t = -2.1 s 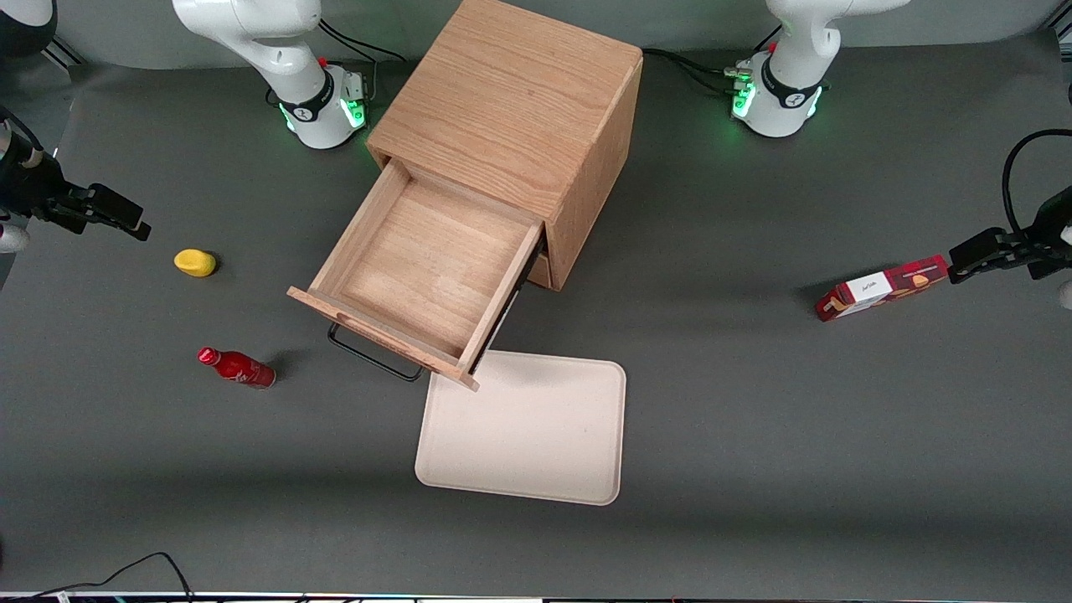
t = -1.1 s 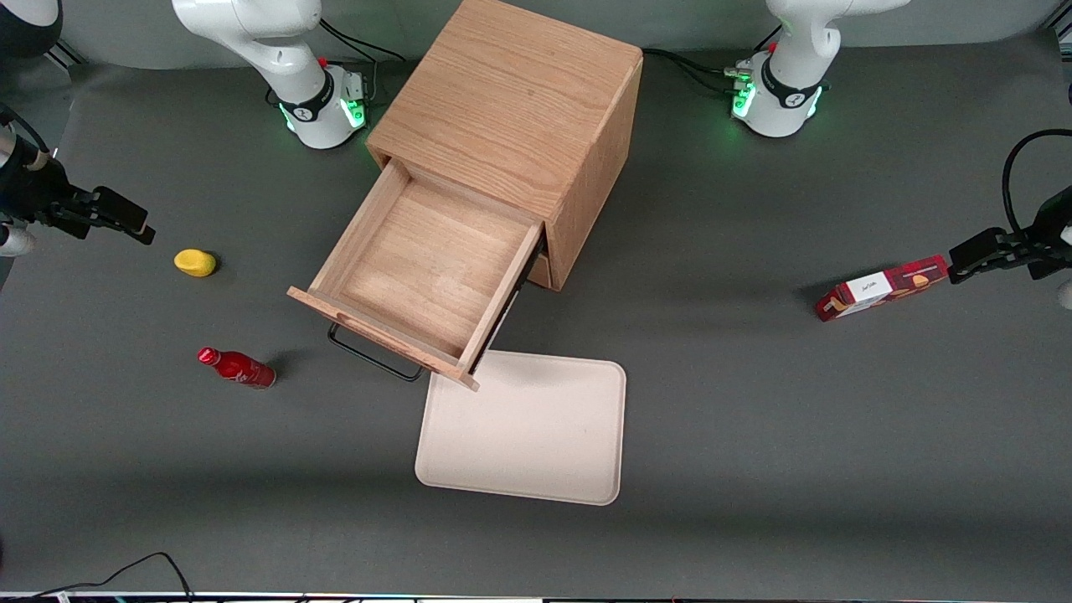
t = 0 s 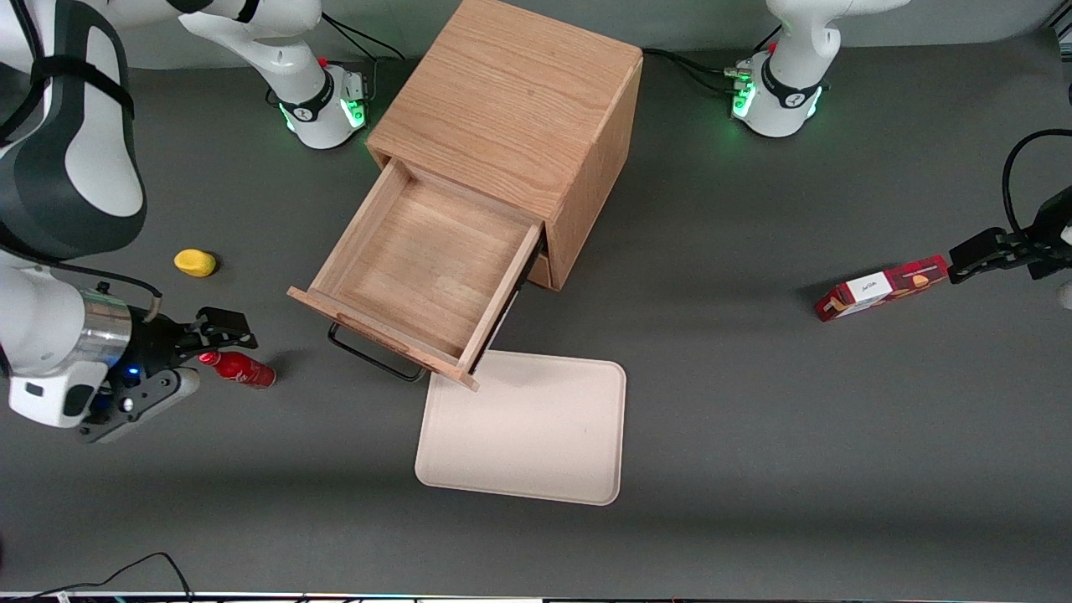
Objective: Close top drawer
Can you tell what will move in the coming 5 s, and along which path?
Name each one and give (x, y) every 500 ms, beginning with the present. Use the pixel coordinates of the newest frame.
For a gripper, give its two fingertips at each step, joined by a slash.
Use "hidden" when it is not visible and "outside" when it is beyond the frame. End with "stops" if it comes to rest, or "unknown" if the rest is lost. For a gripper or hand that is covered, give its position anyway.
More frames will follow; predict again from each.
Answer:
wooden top drawer: (427, 271) (427, 271) (427, 271) (427, 271) (427, 271) (427, 271) (428, 269) (430, 265) (435, 258) (442, 244) (451, 230)
gripper: (202, 376)/(254, 343) (275, 396)/(309, 353) (313, 396)/(342, 353) (333, 392)/(360, 350) (344, 390)/(371, 349) (346, 390)/(374, 348) (349, 391)/(377, 348) (359, 388)/(388, 346) (367, 382)/(395, 340) (375, 367)/(404, 325) (384, 345)/(413, 304)

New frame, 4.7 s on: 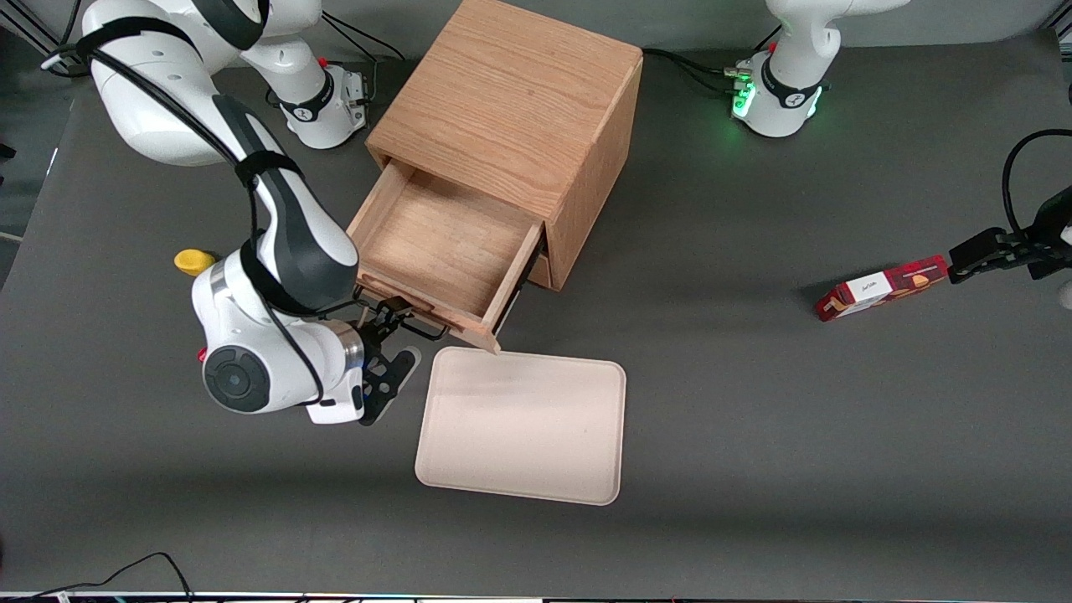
wooden top drawer: (446, 238) (453, 225) (460, 213) (466, 201) (471, 192) (477, 182) (482, 173) (486, 166) (490, 160) stops
gripper: (380, 358)/(409, 316) (386, 340)/(415, 299) (396, 325)/(426, 284) (405, 312)/(435, 271) (411, 303)/(441, 263) (418, 294)/(449, 254) (426, 285)/(456, 245) (429, 278)/(460, 238) (434, 267)/(464, 228) (438, 260)/(468, 221) (438, 259)/(468, 221)

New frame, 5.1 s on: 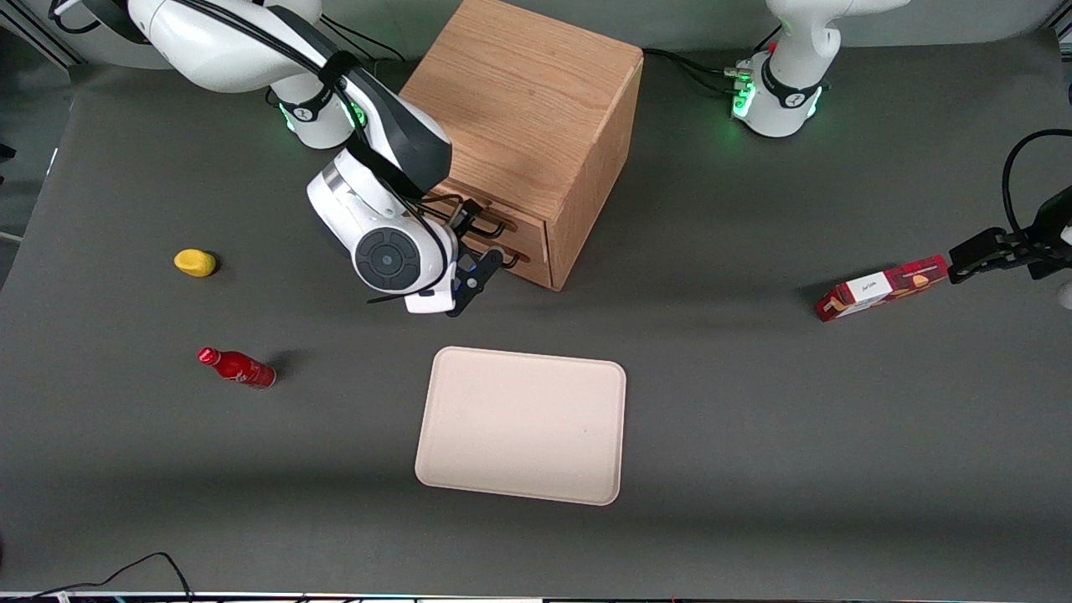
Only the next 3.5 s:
gripper: (437, 259)/(468, 221) (438, 258)/(470, 220) (439, 259)/(471, 220) (434, 257)/(467, 218) (402, 270)/(440, 232) (336, 291)/(384, 257) (206, 291)/(272, 283) (119, 302)/(184, 310)

